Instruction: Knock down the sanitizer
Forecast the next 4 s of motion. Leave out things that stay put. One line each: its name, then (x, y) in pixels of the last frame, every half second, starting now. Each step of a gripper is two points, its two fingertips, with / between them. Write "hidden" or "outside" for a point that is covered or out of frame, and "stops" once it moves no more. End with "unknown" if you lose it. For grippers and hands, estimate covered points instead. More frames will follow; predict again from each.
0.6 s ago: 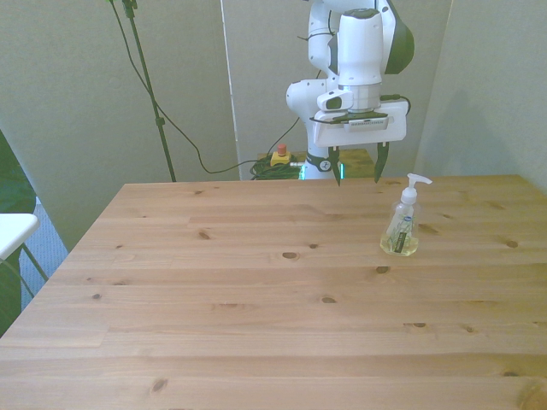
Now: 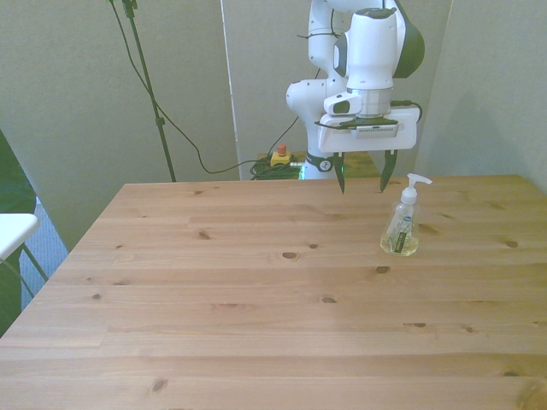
clear sanitizer pump bottle: (403, 222) (403, 222) (403, 222) (404, 236) (407, 258) (410, 281) (411, 290) stops
robot gripper: (344, 193)/(381, 192) (364, 202)/(393, 201) (385, 210)/(405, 209) (395, 219)/(409, 219) (397, 229)/(407, 228) (400, 238)/(405, 238) (395, 220)/(398, 220) (386, 192)/(389, 192) (378, 184)/(391, 184)

